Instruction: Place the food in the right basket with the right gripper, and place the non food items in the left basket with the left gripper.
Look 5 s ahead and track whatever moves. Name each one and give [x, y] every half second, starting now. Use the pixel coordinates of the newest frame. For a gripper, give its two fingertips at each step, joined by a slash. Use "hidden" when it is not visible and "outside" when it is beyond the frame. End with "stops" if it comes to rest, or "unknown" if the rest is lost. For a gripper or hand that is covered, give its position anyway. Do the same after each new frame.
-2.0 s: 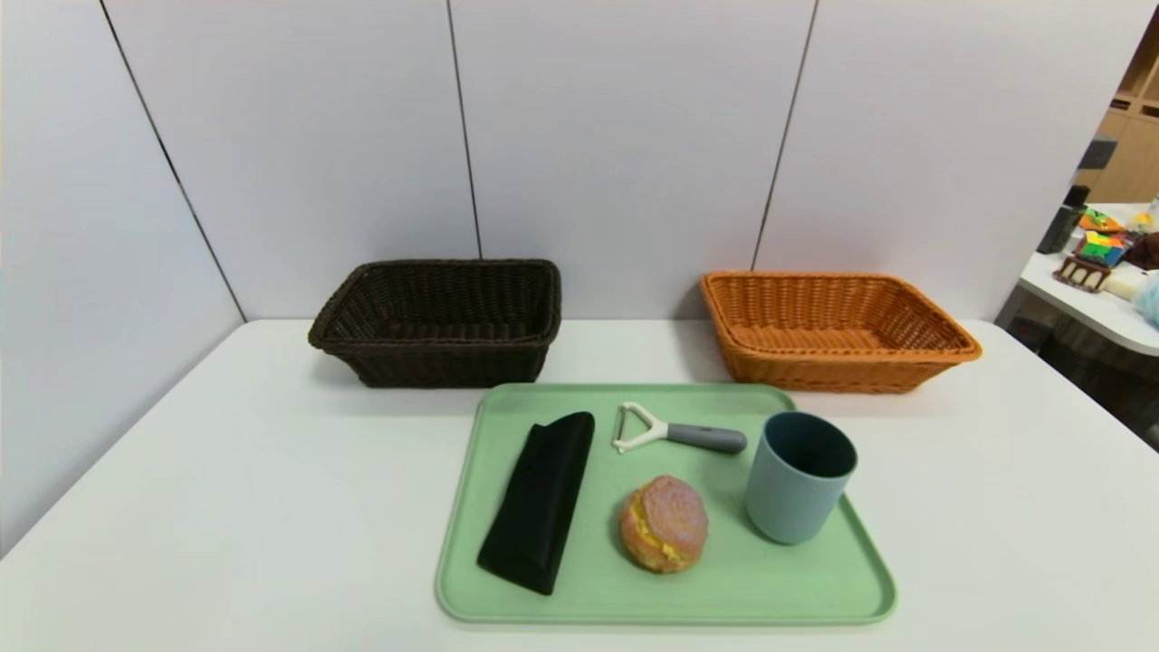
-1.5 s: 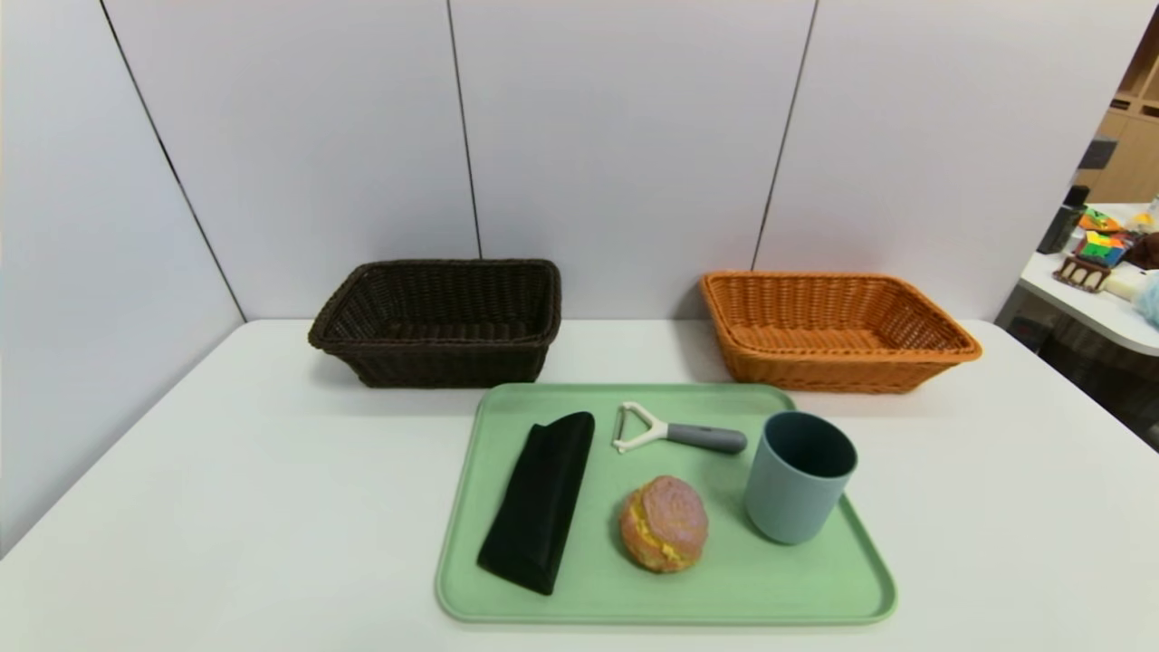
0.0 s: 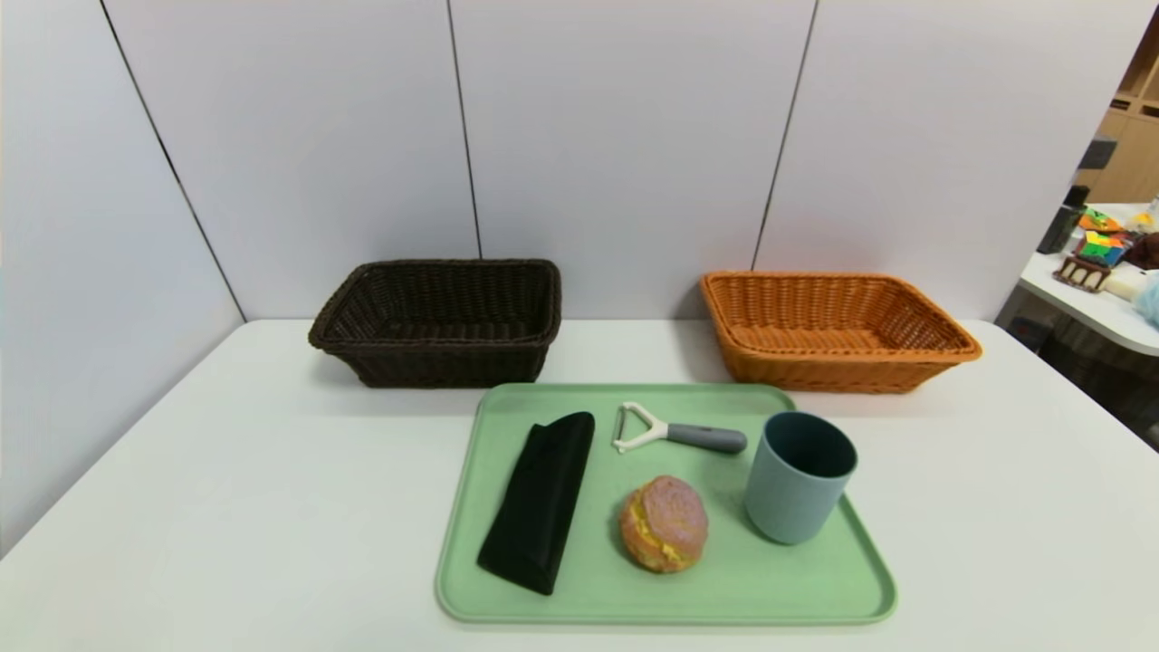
left gripper: outside outside [56, 355]/[62, 366] [129, 369]/[134, 378] [149, 384]/[155, 393] [159, 389]/[164, 398] [172, 388]/[177, 397] [174, 389]/[179, 399] [172, 391]/[177, 400] [170, 389]/[176, 399] [170, 402]/[176, 411]
right gripper: outside outside outside [1028, 369]/[1115, 334] [899, 341]/[995, 317] [835, 344]/[941, 300] [802, 359]/[895, 295] [797, 390]/[895, 329] [824, 427]/[935, 371] [909, 485]/[996, 426] [932, 573]/[1004, 478]

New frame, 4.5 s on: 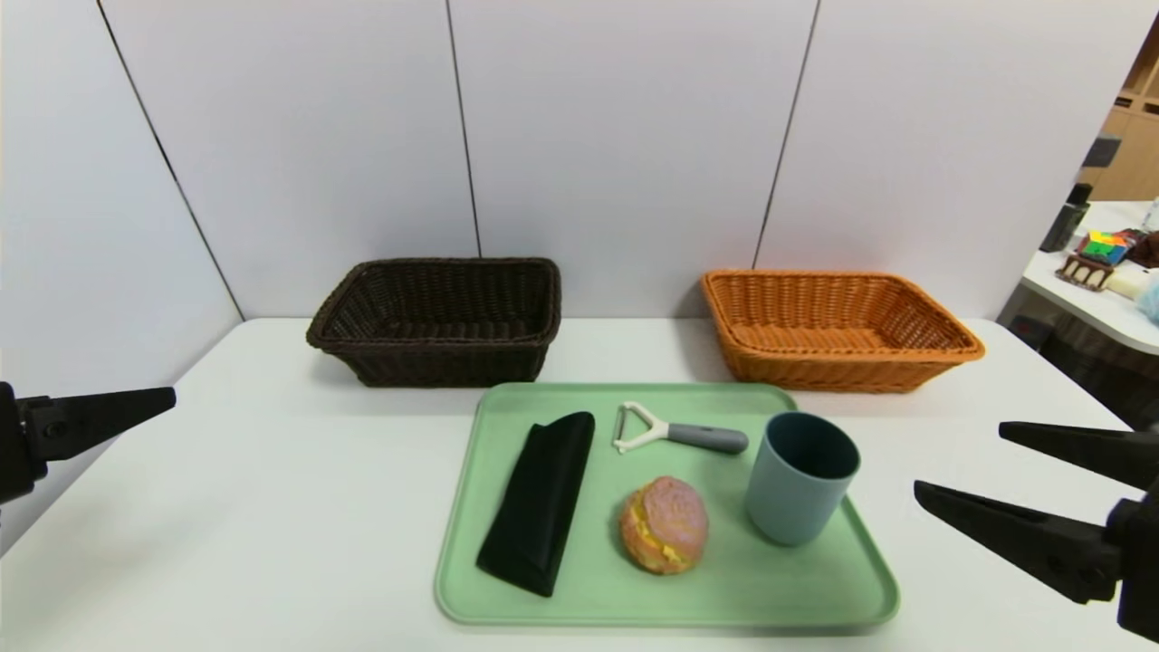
left gripper: [170, 389]/[176, 398] [170, 403]/[176, 412] [192, 441]/[237, 467] [216, 481]/[302, 525] [233, 499]/[323, 548] [238, 504]/[329, 556] [240, 505]/[330, 558] [241, 505]/[331, 558] [243, 507]/[331, 561] stops
right gripper: [915, 489]/[1000, 429] [933, 579]/[1005, 482] [919, 600]/[988, 499] [902, 616]/[969, 513] [861, 609]/[931, 510] [827, 568]/[904, 488] [806, 541]/[884, 471] [787, 518]/[867, 456] [768, 498]/[846, 440] [757, 486]/[835, 430] [747, 473]/[824, 419]

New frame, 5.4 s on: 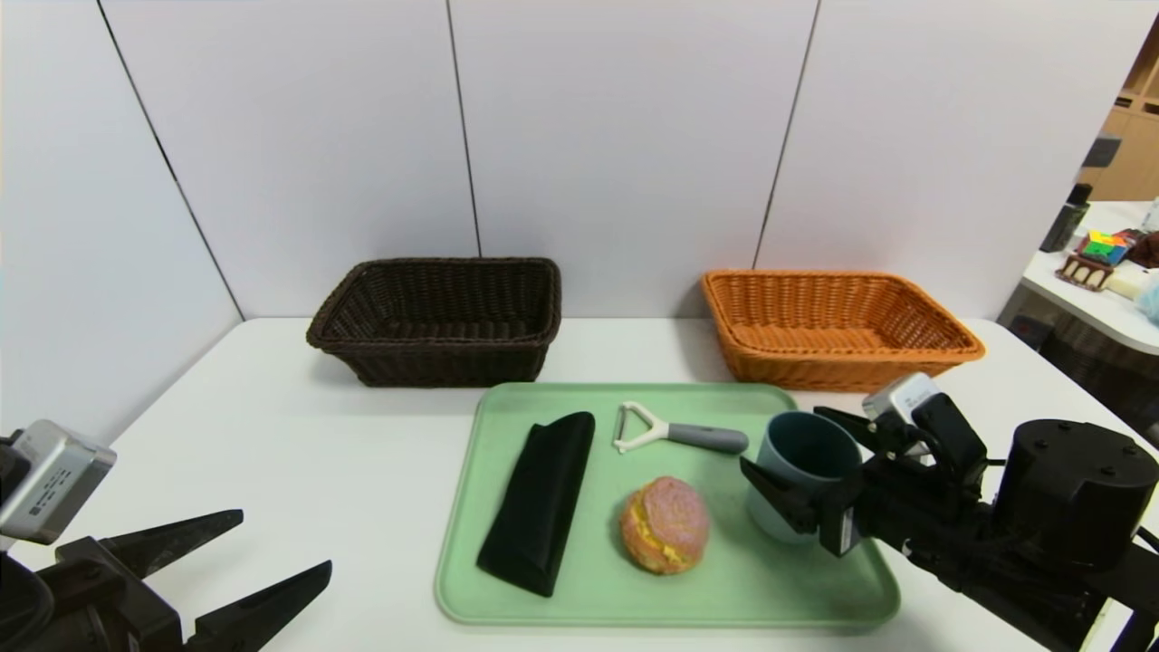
blue cup: [800, 476] [811, 469] [817, 442] [820, 367] [793, 270] [677, 233] [588, 231] [530, 248] [499, 280] [511, 277] [516, 277]
left gripper: [243, 516]/[331, 570] [243, 518]/[331, 572] [243, 520]/[331, 574] [243, 512]/[332, 566] [246, 500]/[335, 552] [250, 492]/[339, 544] [251, 495]/[341, 548] [250, 498]/[341, 550] [250, 506]/[339, 560] stops
right gripper: [739, 464]/[815, 411] [751, 457]/[828, 415] [753, 431]/[835, 393] [751, 359]/[839, 321] [721, 259]/[815, 225] [615, 222]/[699, 191] [533, 222]/[609, 194] [480, 241]/[550, 213] [455, 277]/[521, 248] [469, 274]/[533, 246] [474, 273]/[537, 246]

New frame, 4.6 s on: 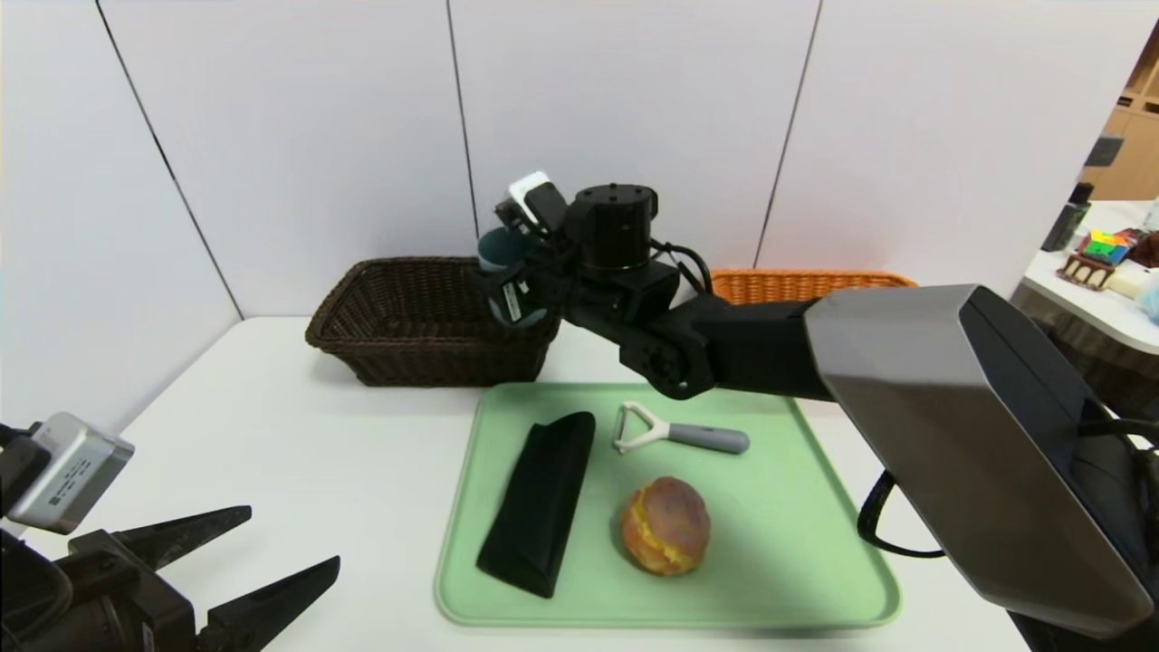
blue cup: [514, 275] [516, 277] [516, 283] [498, 303] [462, 315] [445, 320] [458, 318] [465, 316] stops
right gripper: [473, 272]/[536, 244] [474, 273]/[538, 246] [473, 280]/[538, 253] [466, 279]/[543, 247] [476, 277]/[554, 239] [551, 313]/[617, 251] [657, 399]/[731, 325] [690, 457]/[767, 377] [672, 494]/[747, 411] [651, 524]/[726, 440] [622, 525]/[698, 449]

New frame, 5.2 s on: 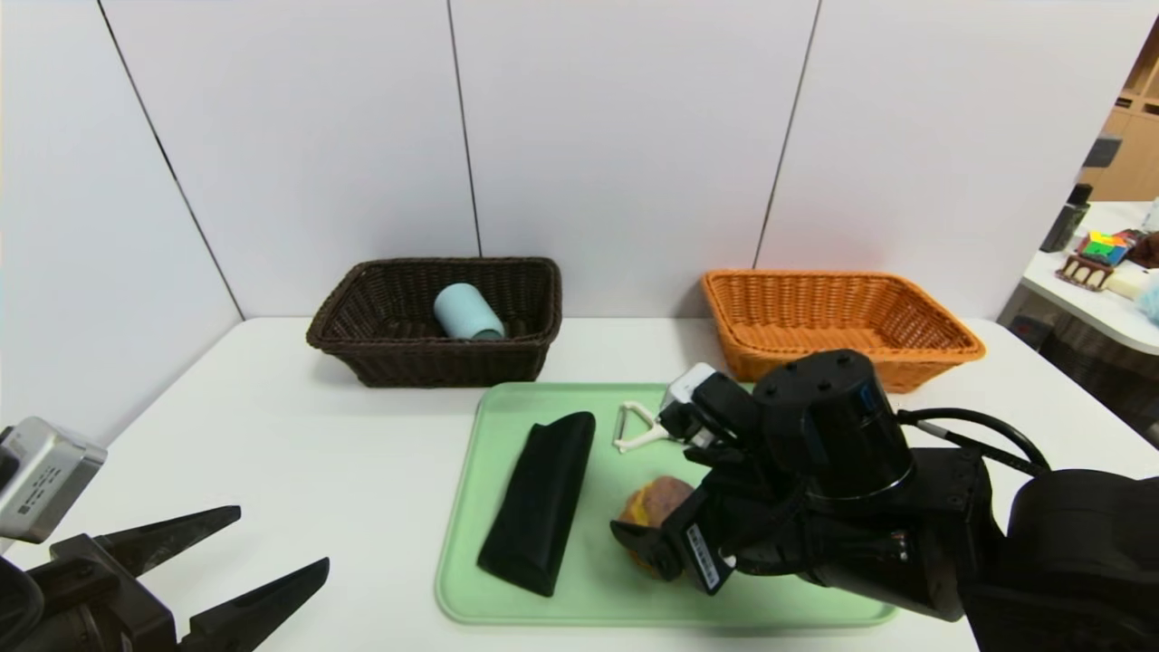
cream puff bun: [665, 525] [665, 525] [658, 531] [657, 499] [660, 454] [694, 388] [749, 307] [798, 242] [819, 236] [819, 259] [816, 280]
right gripper: [610, 525]/[686, 453] [610, 545]/[683, 471] [620, 542]/[675, 484] [626, 505]/[675, 457] [630, 457]/[679, 415] [666, 388]/[714, 352] [723, 305]/[770, 275] [772, 238]/[819, 213] [794, 232]/[838, 212] [798, 253]/[839, 235] [793, 273]/[835, 255]

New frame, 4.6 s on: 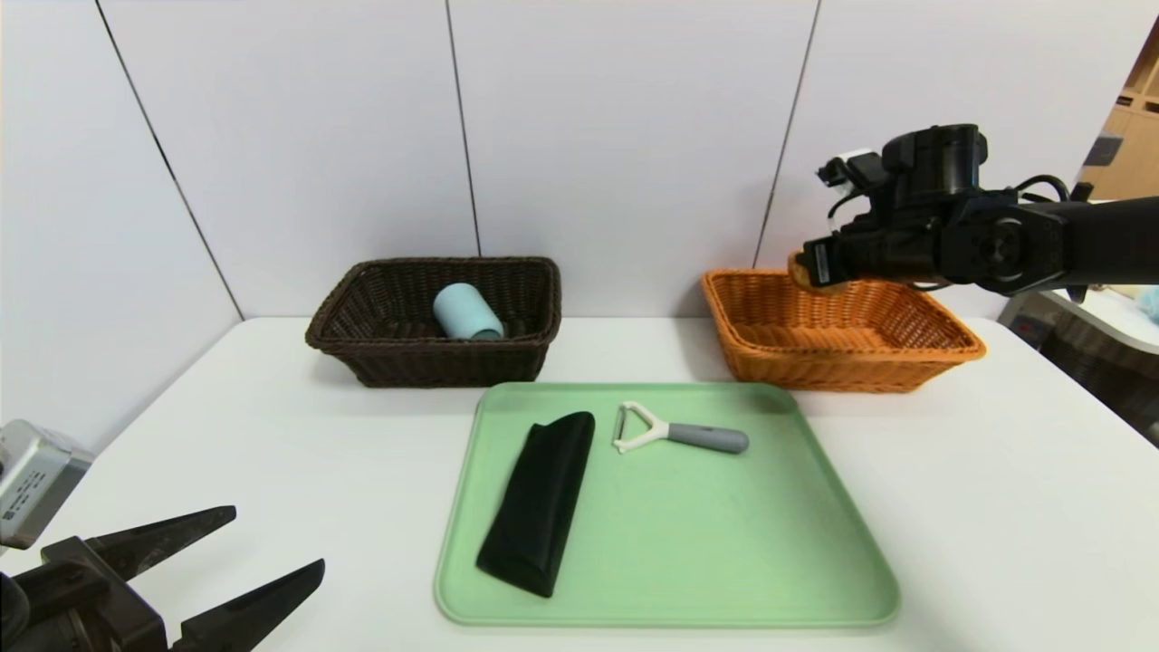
cream puff bun: [817, 268] [815, 283] [810, 302] [805, 313] [801, 319] [797, 325] stops
left gripper: [235, 513]/[324, 569] [234, 513]/[323, 569] [234, 514]/[322, 570] [234, 516]/[322, 572] [233, 514]/[322, 571] [232, 512]/[321, 568] [232, 509]/[321, 565] [229, 503]/[318, 561] [273, 467]/[365, 520] [341, 414]/[436, 460] [453, 428]/[545, 465]
right gripper: [797, 261]/[837, 243] [791, 276]/[834, 258] [783, 294]/[828, 276] [776, 304]/[830, 276] [779, 288]/[843, 256] [787, 261]/[862, 229] [795, 234]/[880, 203] [853, 334]/[955, 284] [885, 394]/[991, 333] [905, 433]/[1008, 366] [906, 456]/[1006, 384]

